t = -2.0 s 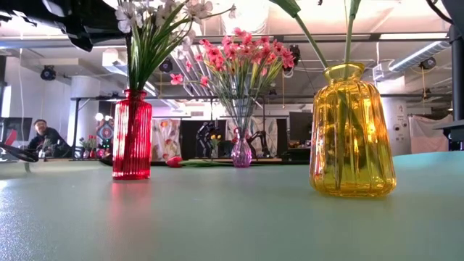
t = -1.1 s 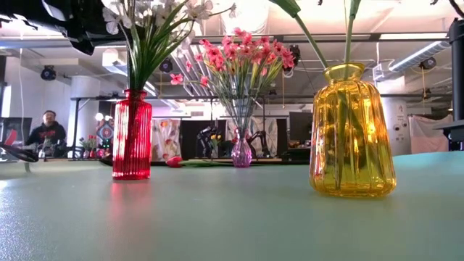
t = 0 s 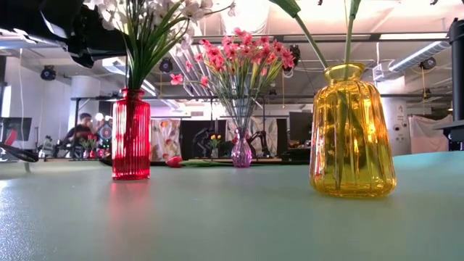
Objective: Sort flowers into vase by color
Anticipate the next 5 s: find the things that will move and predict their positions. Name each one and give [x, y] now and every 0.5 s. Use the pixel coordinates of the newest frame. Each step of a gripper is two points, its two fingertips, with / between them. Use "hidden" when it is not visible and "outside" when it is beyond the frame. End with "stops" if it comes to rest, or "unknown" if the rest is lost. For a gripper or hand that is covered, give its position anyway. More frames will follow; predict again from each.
robot's left gripper: [145, 52]/[145, 52] [143, 57]/[143, 57] [142, 58]/[142, 58] [142, 59]/[143, 55] [146, 45]/[146, 41] [143, 49]/[143, 43] [143, 50]/[143, 44] stops

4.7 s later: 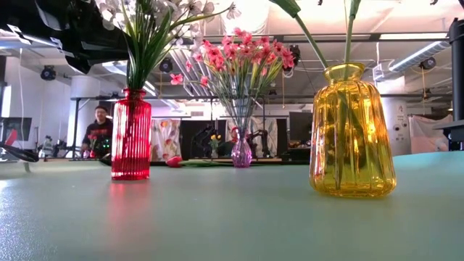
robot's left gripper: [142, 53]/[143, 48] [142, 53]/[143, 48] [142, 53]/[143, 48] [142, 53]/[143, 47] [141, 57]/[142, 48] [141, 57]/[142, 48] [141, 56]/[142, 46] [142, 48]/[143, 35] stops

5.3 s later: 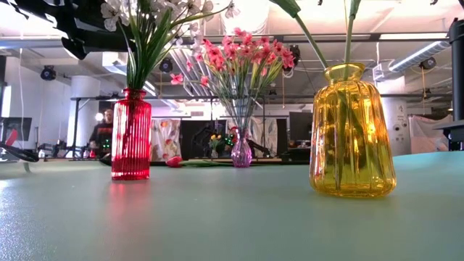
robot's left gripper: [139, 47]/[140, 37] [139, 47]/[141, 37] [139, 46]/[141, 35] [139, 46]/[141, 35] [139, 37]/[142, 24] [138, 34]/[141, 22] [137, 31]/[140, 16] [135, 22]/[137, 5] [139, 9]/outside [146, 10]/[150, 1] [147, 12]/[149, 9]

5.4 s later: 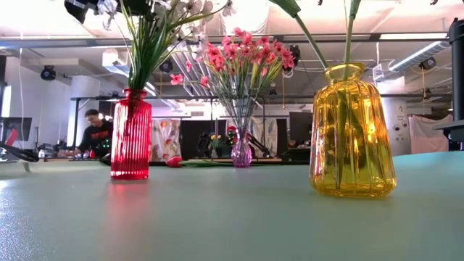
robot's left gripper: [147, 12]/[148, 11] [146, 17]/[146, 17] [144, 21]/[144, 21] [143, 25]/[143, 25] [139, 34]/[139, 34] [139, 44]/[139, 44] [139, 53]/[139, 53] [138, 54]/[138, 54] [139, 50]/[141, 46] [136, 36]/[139, 24] [127, 15]/outside

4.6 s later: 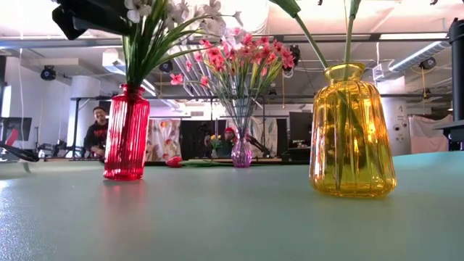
white flower bouquet: [156, 44] [145, 44] stops
robot's left gripper: [135, 34]/[138, 22] [123, 8]/outside outside outside outside outside [160, 48]/[158, 44] [165, 84]/[164, 82] [175, 111]/[173, 109] [178, 126]/[178, 125] [182, 128]/[180, 125]

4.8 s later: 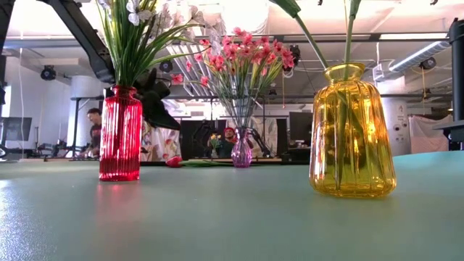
red tulip with green stem: [196, 163] [196, 163] [196, 163] [196, 163] [196, 163] [196, 163] [196, 163] [195, 164] [188, 165] stops
robot's left gripper: [180, 127]/[179, 125] [185, 133]/[182, 132] [185, 149]/[183, 150] [187, 152]/[186, 154] [187, 155]/[187, 157] [186, 155]/[187, 158] [186, 156]/[187, 158] [185, 158]/[185, 160] [172, 163]/[172, 164] [168, 160]/[168, 160] [183, 146]/[181, 146]

